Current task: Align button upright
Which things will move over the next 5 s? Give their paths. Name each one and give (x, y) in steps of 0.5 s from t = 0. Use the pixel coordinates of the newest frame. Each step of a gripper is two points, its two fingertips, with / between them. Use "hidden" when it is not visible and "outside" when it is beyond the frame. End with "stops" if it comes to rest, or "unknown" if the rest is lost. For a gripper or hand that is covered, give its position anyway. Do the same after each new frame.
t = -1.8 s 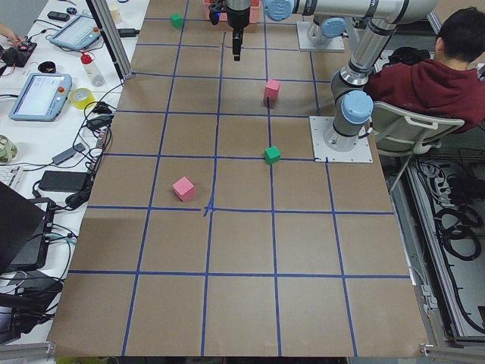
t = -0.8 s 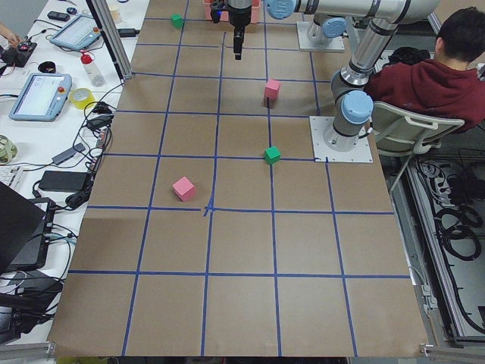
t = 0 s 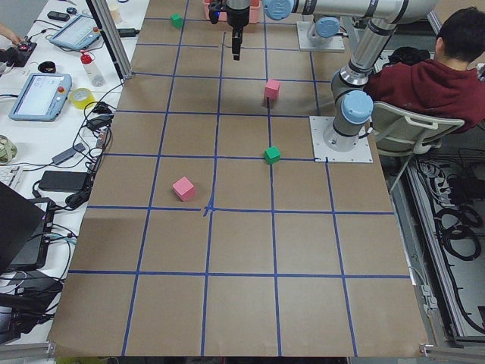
robot's right gripper: outside outside outside (229, 6)/outside (230, 11)/(233, 4) (231, 13)/(233, 9) (231, 5)/(233, 2) outside outside (207, 32)/(209, 28) (203, 59)/(205, 55)

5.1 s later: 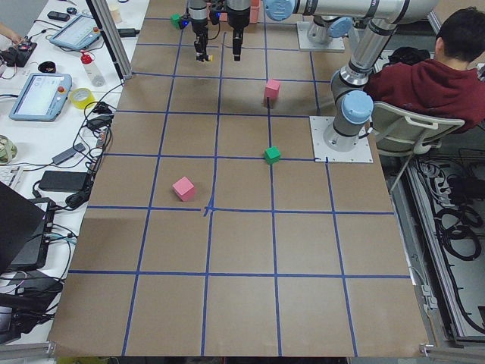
yellow-capped black push button: (205, 58) (203, 68) (202, 76) (202, 77) (202, 78) (202, 78) (202, 78) (202, 78) (201, 74) (198, 70) (197, 65)
robot's left gripper: (237, 61)/(239, 46) (236, 63)/(238, 47) (236, 64)/(238, 49) (237, 71)/(240, 56) (240, 78)/(242, 65) (232, 79)/(233, 67) (219, 77)/(220, 66) (209, 79)/(210, 69) (208, 82)/(208, 73) (206, 80)/(207, 75) (202, 67)/(203, 62)
robot's right gripper: (203, 61)/(205, 58) (202, 73)/(204, 69) (201, 79)/(203, 74) (201, 76)/(204, 68) (207, 50)/(209, 39) (215, 6)/outside outside outside stops

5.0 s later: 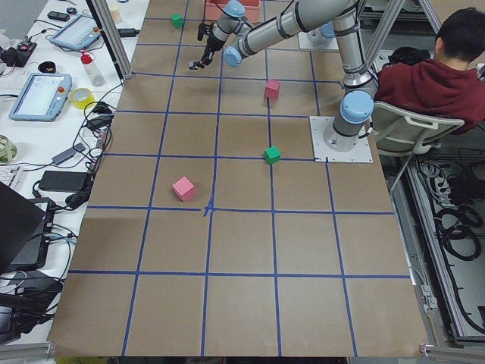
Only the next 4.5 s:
yellow-capped black push button: (196, 65) (210, 62) (220, 60) hidden hidden hidden hidden hidden (217, 70) (217, 70)
robot's left gripper: (202, 68)/(203, 63) (218, 60)/(217, 54) (225, 56)/(221, 50) (221, 59)/(216, 54) (224, 63)/(218, 59) (223, 64)/(216, 60) (222, 68)/(210, 60) (218, 60)/(209, 45) (225, 58)/(226, 44) (231, 51)/(234, 38)

